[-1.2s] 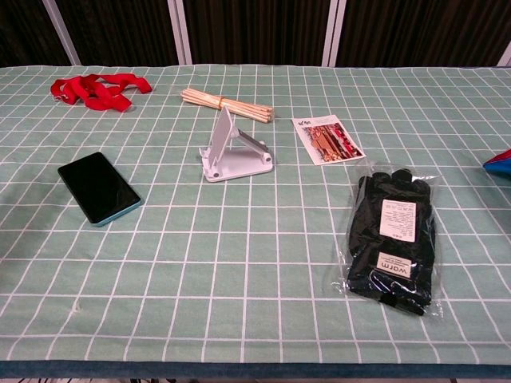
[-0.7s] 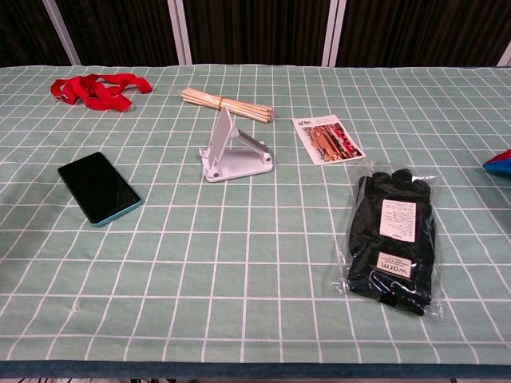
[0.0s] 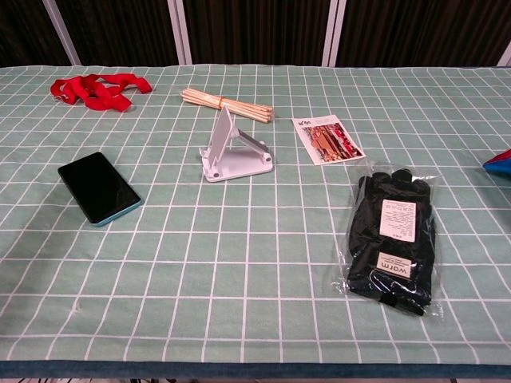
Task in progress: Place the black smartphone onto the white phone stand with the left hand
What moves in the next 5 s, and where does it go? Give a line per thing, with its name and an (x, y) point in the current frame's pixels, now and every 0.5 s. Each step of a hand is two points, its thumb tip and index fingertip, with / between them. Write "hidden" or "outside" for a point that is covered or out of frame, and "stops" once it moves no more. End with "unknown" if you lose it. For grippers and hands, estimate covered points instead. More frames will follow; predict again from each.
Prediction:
black smartphone: (99, 188) (99, 188) (99, 188) (99, 189) (97, 191) (95, 194) (93, 191) (102, 170) (142, 129) (195, 101) (218, 100)
left robot hand: outside (27, 180)/(96, 108) (49, 198)/(118, 144) (60, 209)/(123, 165) (67, 211)/(126, 170) (70, 211)/(120, 176) (69, 207)/(115, 176) (81, 188)/(122, 154) (128, 151)/(153, 113) (191, 124)/(196, 87) (221, 116)/(216, 85)

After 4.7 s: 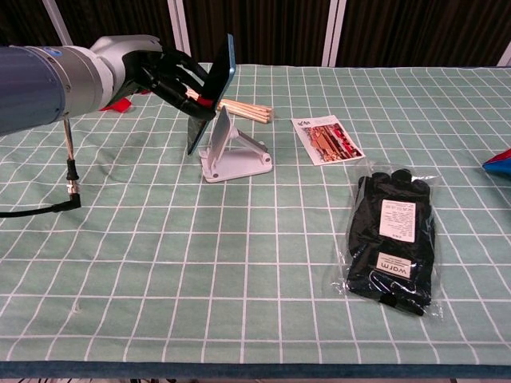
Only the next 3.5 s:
black smartphone: (212, 95) (223, 103) (220, 113) (218, 117) (216, 118) (218, 120) (224, 120) (224, 120)
left robot hand: (212, 116)/(210, 80) (227, 117)/(220, 89) (224, 123)/(216, 97) (222, 128)/(214, 102) (220, 129)/(212, 103) (218, 130)/(212, 104) (211, 129)/(206, 101) (212, 134)/(199, 93)

